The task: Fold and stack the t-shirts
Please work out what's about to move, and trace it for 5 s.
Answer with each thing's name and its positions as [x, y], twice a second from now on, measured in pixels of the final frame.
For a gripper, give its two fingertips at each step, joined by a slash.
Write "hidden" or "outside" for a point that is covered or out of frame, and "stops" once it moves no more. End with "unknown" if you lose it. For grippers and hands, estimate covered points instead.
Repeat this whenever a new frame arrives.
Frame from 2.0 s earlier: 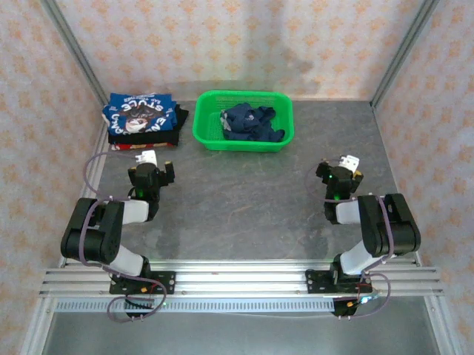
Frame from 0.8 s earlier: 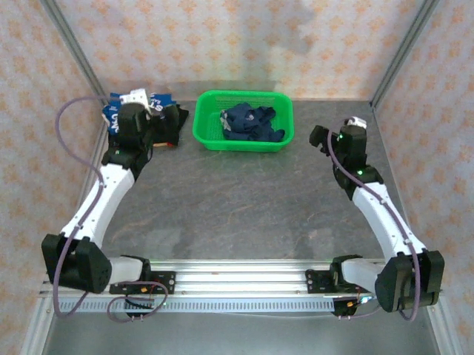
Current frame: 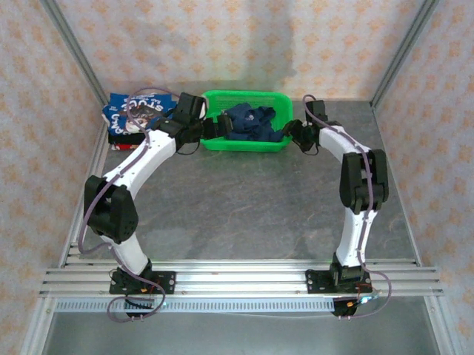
green plastic basket: [243, 121] [252, 125] [262, 145] [271, 155] [272, 155] [290, 148] [339, 134] [356, 126] stops
navy Mickey Mouse t-shirt: [250, 124] [258, 128] [268, 148] [277, 160] [278, 160] [257, 119] [225, 90] [220, 147] [221, 164] [223, 170] [224, 174]
left gripper: [224, 114]/[232, 130] [238, 109]/[241, 128] [261, 126]/[248, 144] [267, 149]/[244, 162] [271, 153]/[265, 157] [254, 106]/[253, 109] [222, 77]/[223, 82] [220, 126]/[220, 130] [216, 147]/[214, 154] [205, 156]/[197, 168] [195, 164]/[181, 182]
right gripper: [283, 132]/[290, 139] [290, 141]/[294, 145] [297, 167]/[299, 170] [302, 186]/[304, 189] [301, 188]/[303, 191] [310, 183]/[313, 185] [332, 166]/[335, 166] [338, 156]/[342, 156] [319, 153]/[323, 156] [276, 157]/[281, 165] [237, 160]/[241, 173]

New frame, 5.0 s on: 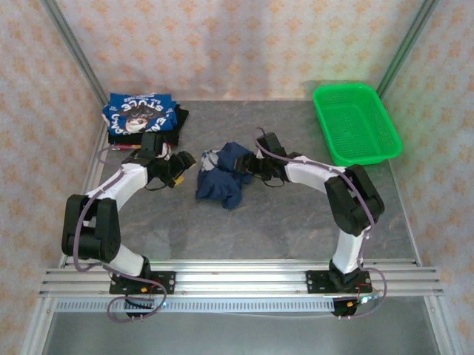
navy Mickey Mouse t-shirt: [224, 175] [223, 173] [221, 163] [220, 156] [219, 156] [227, 164] [236, 168] [239, 168] stops
left gripper: [195, 163]/[181, 182] [202, 173]/[190, 189] [200, 158]/[194, 165] [189, 134]/[188, 138] [176, 118]/[176, 122] [193, 118]/[193, 126] [184, 127]/[188, 141] [178, 187]/[159, 203] [178, 192]/[167, 205] [175, 194]/[172, 197] [174, 193]/[172, 196]
right gripper: [237, 160]/[241, 173] [238, 159]/[239, 166] [242, 146]/[243, 150] [259, 136]/[259, 140] [282, 133]/[282, 138] [289, 142]/[291, 147] [286, 140]/[297, 151] [278, 180]/[296, 194] [275, 204]/[292, 218] [266, 202]/[279, 214] [265, 202]/[269, 208]

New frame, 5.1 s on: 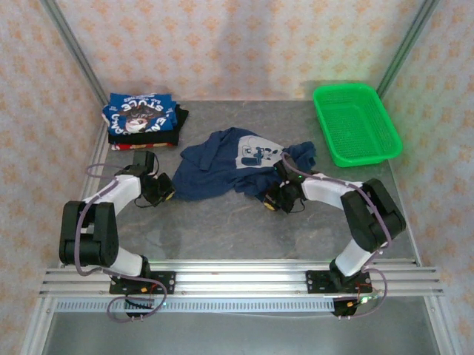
navy Mickey Mouse t-shirt: [241, 166] [237, 161] [235, 138] [235, 141] [228, 149] [225, 129] [223, 144] [229, 150] [235, 156] [241, 162] [241, 162]
left gripper: [174, 193]/[172, 196] [162, 149]/[161, 152] [132, 91]/[133, 96] [87, 60]/[91, 65] [79, 54]/[84, 58] [76, 63]/[81, 67] [56, 72]/[60, 75] [81, 70]/[89, 76] [106, 68]/[118, 77] [132, 66]/[147, 78] [154, 149]/[149, 165]
right gripper: [264, 202]/[267, 206] [283, 147]/[285, 150] [330, 94]/[329, 98] [377, 71]/[373, 75] [371, 45]/[367, 50] [361, 51]/[356, 56] [392, 60]/[387, 64] [357, 69]/[359, 76] [322, 77]/[331, 88] [287, 86]/[302, 100] [275, 177]/[290, 190]

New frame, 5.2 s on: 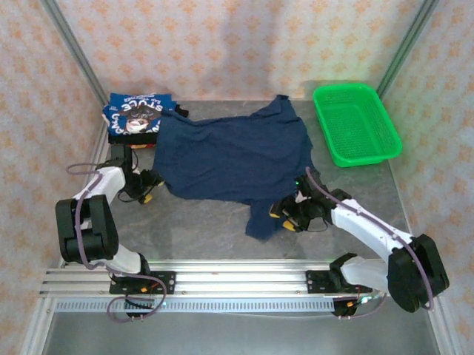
left gripper: [163, 182]/[150, 200] [165, 180]/[156, 193] [167, 178]/[163, 185] [167, 180]/[164, 183] [164, 187]/[161, 191] [165, 176]/[153, 188] [167, 174]/[147, 193] [167, 180]/[146, 200] [167, 186]/[146, 207] stops
right gripper: [270, 214]/[285, 226] [280, 215]/[289, 223] [289, 216]/[293, 220] [291, 209]/[294, 212] [285, 194]/[288, 197] [267, 176]/[280, 182] [275, 187]/[292, 198] [278, 203]/[291, 214] [273, 226]/[284, 231] [265, 212]/[278, 220] [269, 217]/[278, 218]

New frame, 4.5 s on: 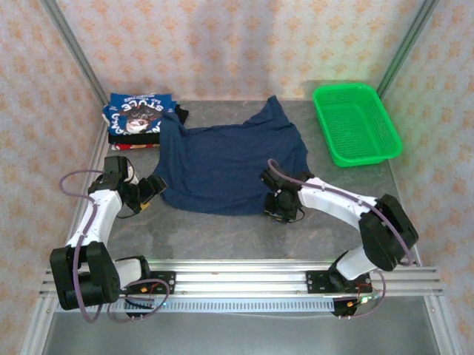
left gripper: [167, 186]/[145, 208] [169, 187]/[147, 209] [169, 187]/[147, 209] [169, 187]/[147, 209] [169, 187]/[147, 209] [168, 186]/[147, 209] [160, 178]/[140, 201] [154, 179]/[140, 198] [155, 184]/[145, 198] [157, 184]/[149, 197] [158, 182]/[150, 196]
right gripper: [265, 212]/[278, 220] [269, 217]/[278, 218] [257, 208]/[262, 209] [230, 210]/[236, 215] [228, 194]/[243, 193] [269, 206]/[284, 214] [267, 213]/[275, 218] [276, 207]/[280, 211] [285, 203]/[288, 207] stops

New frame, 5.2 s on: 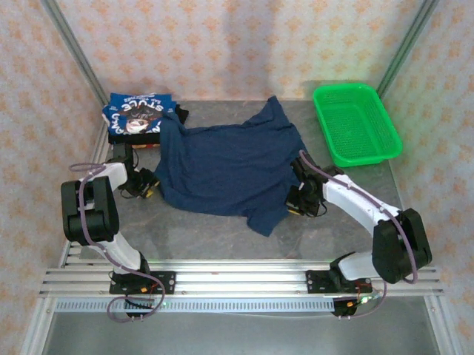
navy Mickey Mouse t-shirt: [233, 166] [234, 166] [235, 167] [237, 167] [238, 168] [234, 168] [233, 173] [231, 185] [232, 185] [232, 183] [230, 180]
left gripper: [159, 182]/[150, 196] [164, 180]/[153, 192] [167, 181]/[157, 190] [169, 184]/[164, 189] [159, 195]/[156, 198] [146, 202]/[143, 205] [141, 206]/[138, 209] [137, 218]/[135, 221] [139, 215]/[136, 218] [141, 206]/[137, 210] [143, 196]/[135, 204]
right gripper: [286, 206]/[289, 211] [284, 206]/[287, 211] [286, 206]/[289, 210] [290, 205]/[293, 208] [301, 206]/[304, 210] [311, 209]/[314, 213] [317, 217]/[319, 221] [318, 217]/[321, 221] [310, 200]/[314, 204] [301, 179]/[306, 184] [290, 159]/[297, 165]

